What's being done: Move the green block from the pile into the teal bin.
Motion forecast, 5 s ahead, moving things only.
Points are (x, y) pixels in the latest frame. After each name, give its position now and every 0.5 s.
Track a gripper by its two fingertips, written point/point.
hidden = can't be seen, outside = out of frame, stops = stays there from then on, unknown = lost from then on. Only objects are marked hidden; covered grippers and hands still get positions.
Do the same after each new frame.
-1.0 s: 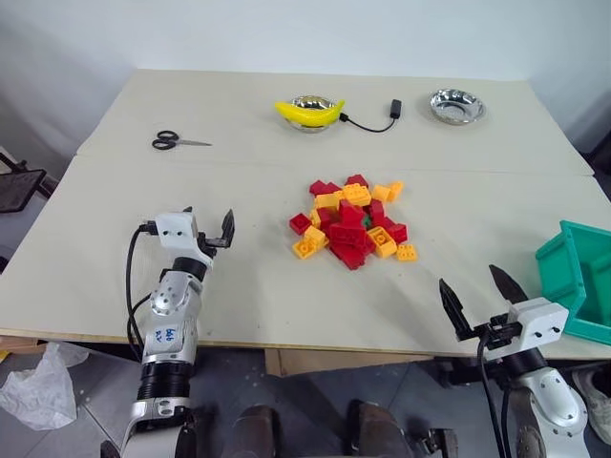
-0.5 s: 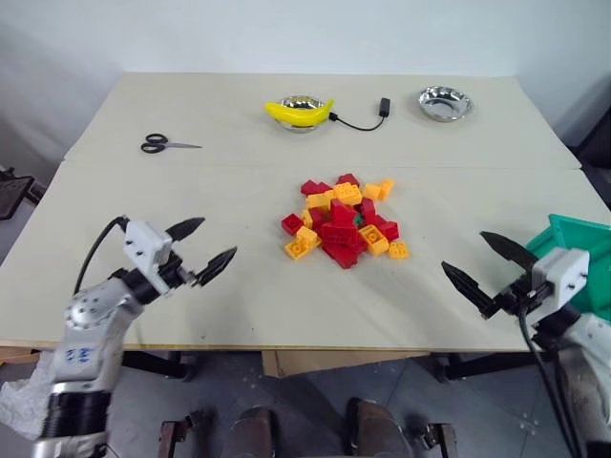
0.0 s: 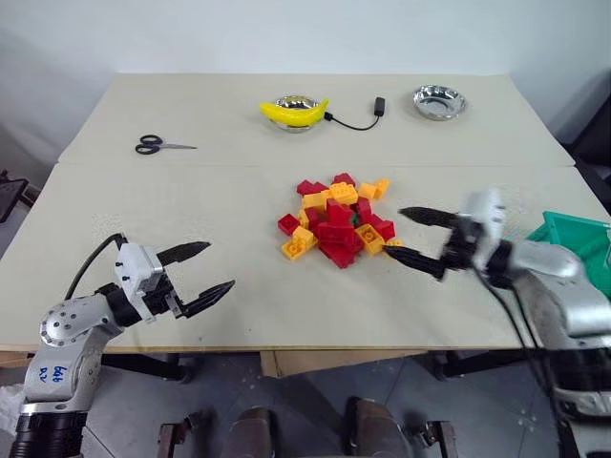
green block: (351, 219) hidden (341, 214) (323, 218) (324, 222) (324, 221) (325, 219) (339, 211) (354, 203) (449, 153) hidden
pile of red and yellow blocks: (340, 219) (344, 217) (341, 214) (338, 213) (340, 215) (339, 215) (338, 215) (341, 216) (344, 217) (350, 217) (354, 217)
left gripper: (210, 243)/(235, 281) (219, 238)/(245, 274) (225, 235)/(252, 270) (232, 238)/(259, 271) (231, 240)/(258, 273) (226, 239)/(253, 272) (225, 239)/(252, 271) (232, 239)/(260, 272) (240, 239)/(268, 273) (307, 229)/(330, 271) (349, 232)/(367, 279)
right gripper: (383, 247)/(399, 211) (320, 225)/(323, 215) (339, 198)/(342, 193) (340, 223)/(343, 219) (335, 238)/(342, 231) (330, 222)/(350, 206) (318, 212)/(345, 195) (329, 206)/(346, 194) (339, 200)/(347, 194) (436, 145)/(446, 139) outside

